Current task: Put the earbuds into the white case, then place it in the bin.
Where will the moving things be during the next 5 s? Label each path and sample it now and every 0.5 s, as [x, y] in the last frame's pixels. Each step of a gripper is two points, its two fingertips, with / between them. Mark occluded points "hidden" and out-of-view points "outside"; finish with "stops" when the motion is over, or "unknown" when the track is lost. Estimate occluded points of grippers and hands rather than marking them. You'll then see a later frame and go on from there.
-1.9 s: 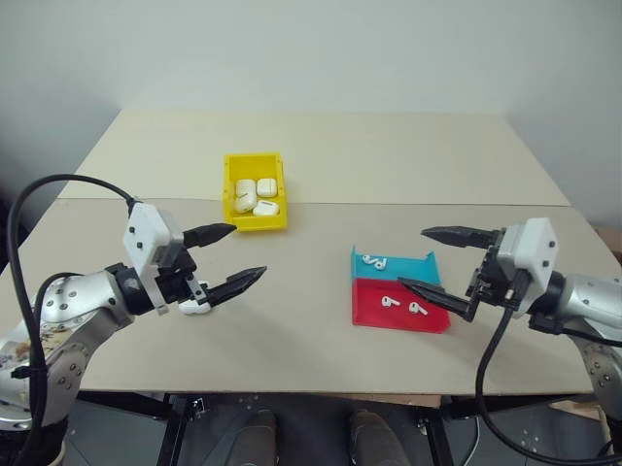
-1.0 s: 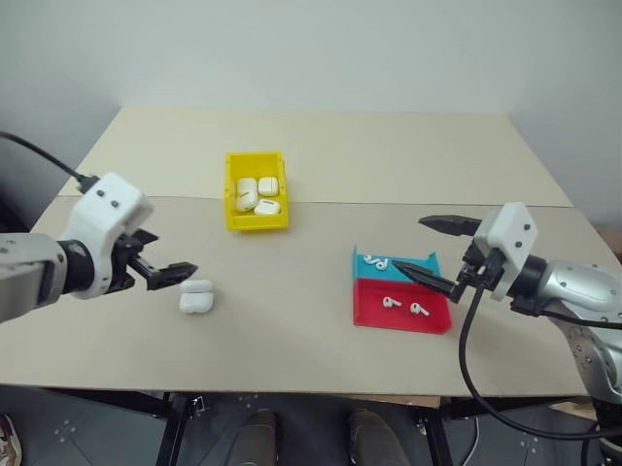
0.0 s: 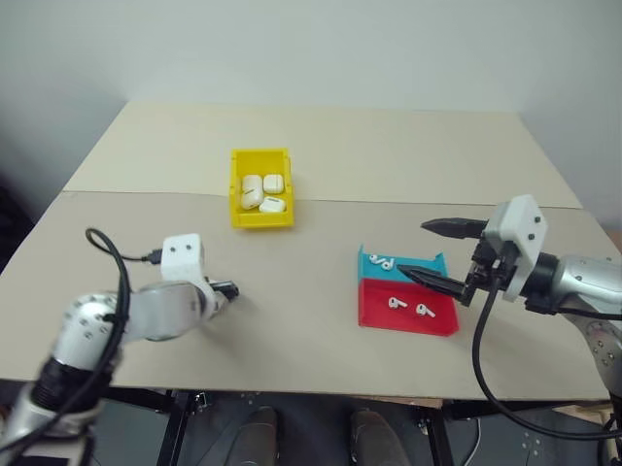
white earbud charging case: hidden hidden hidden hidden [211, 261] [231, 282] [226, 284] [224, 285] [222, 285] [222, 285] [235, 245]
left gripper: [199, 285]/[238, 292] [199, 286]/[239, 291] [199, 287]/[239, 291] [196, 294]/[226, 300] [200, 262]/[226, 285] [223, 275]/[233, 301] [219, 272]/[218, 303] [222, 271]/[217, 302] [224, 272]/[210, 302] [224, 273]/[213, 302] [237, 233]/[235, 263]
right gripper: [420, 225]/[396, 266] [421, 224]/[398, 265] [424, 221]/[400, 264] [426, 225]/[401, 266] [424, 227]/[398, 266] [417, 234]/[388, 273] [413, 239]/[384, 276] [410, 244]/[380, 281] [411, 247]/[380, 286] stops

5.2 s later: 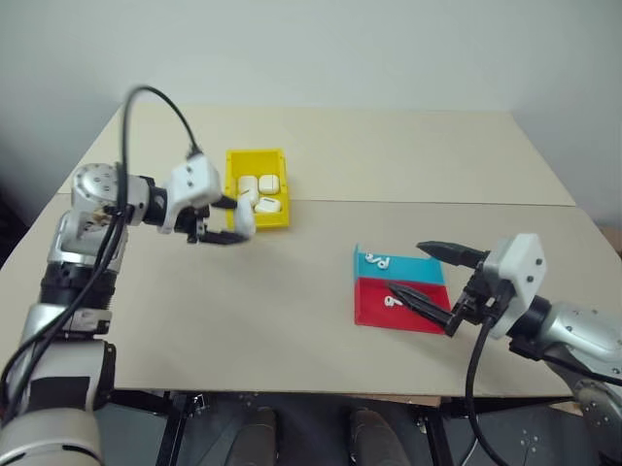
white earbud charging case: [244, 217] [311, 197] [321, 215] [321, 223] [318, 226] [318, 231] [329, 225] [342, 219] [352, 219] [353, 220] [339, 213]
white earbud: hidden [418, 309] [418, 309] [418, 309] [418, 309] [416, 308] [419, 211] [405, 163] [377, 188] [360, 208] [347, 202]
left gripper: [245, 206]/[250, 238] [311, 194]/[333, 230] [320, 208]/[341, 249] [321, 216]/[342, 256] [318, 220]/[340, 259] [317, 225]/[339, 264] [327, 218]/[349, 260] [340, 212]/[361, 256] [350, 211]/[372, 256] [350, 212]/[371, 258] [337, 205]/[359, 248]
right gripper: [416, 245]/[386, 283] [427, 255]/[419, 289] [414, 282]/[413, 305] [413, 294]/[413, 314] [416, 301]/[414, 315] [416, 303]/[414, 313] [421, 202]/[414, 210] [407, 150]/[397, 159] [379, 175]/[368, 187] [378, 182]/[360, 211] [385, 186]/[371, 229]

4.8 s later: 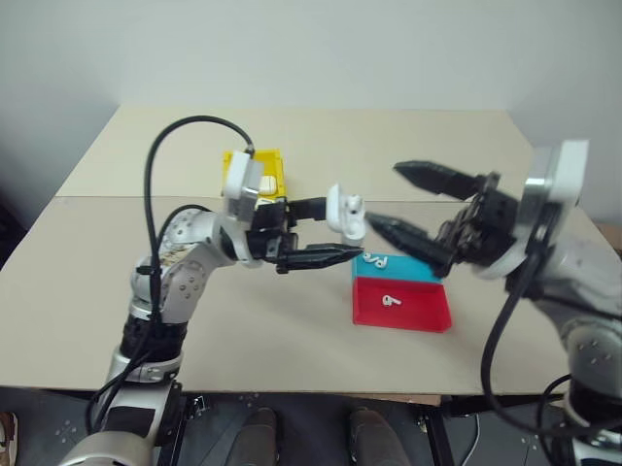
white earbud charging case: [346, 215] [329, 210] [324, 212] [320, 213] [318, 216] [319, 215] [328, 212] [337, 215] [342, 216] stops
white earbud: [354, 204] [336, 200] [331, 202] [327, 202] [324, 204] [325, 204] [334, 202] [346, 204] [351, 206] stops
white earbud: [381, 264] [374, 261] [374, 261] [374, 261] [374, 261] [379, 254] [405, 220] [426, 183] [370, 196] [354, 216] [351, 227]
left gripper: [343, 207]/[364, 250] [328, 203]/[350, 245] [322, 205]/[345, 247] [318, 206]/[342, 247] [316, 208]/[340, 249] [318, 207]/[342, 249] [326, 205]/[349, 248] [335, 207]/[358, 250] [340, 208]/[361, 251] stops
right gripper: [393, 167]/[364, 215] [374, 214]/[381, 249] [372, 237]/[385, 263] [369, 248]/[383, 269] [369, 253]/[379, 267] [378, 250]/[382, 258] [407, 213]/[405, 226] [429, 174]/[420, 185] [373, 189]/[362, 200] [358, 207]/[345, 220] [379, 207]/[364, 246]

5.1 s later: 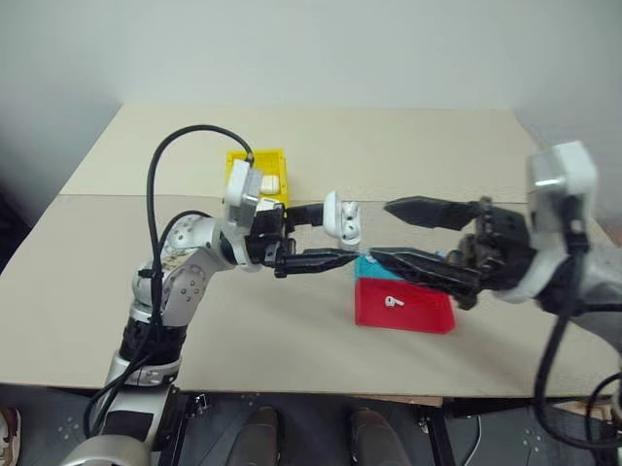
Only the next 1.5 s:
white earbud charging case: [342, 219] [365, 243] [336, 215] hidden
white earbud: [350, 211] [370, 236] hidden hidden
white earbud: [350, 229] [373, 250] hidden hidden
left gripper: [340, 213]/[361, 254] [362, 229]/[378, 267] [330, 204]/[351, 236] [243, 160]/[265, 150]
right gripper: [383, 207]/[368, 251] [342, 216]/[341, 222] [383, 214]/[382, 217] [369, 203]/[368, 207]

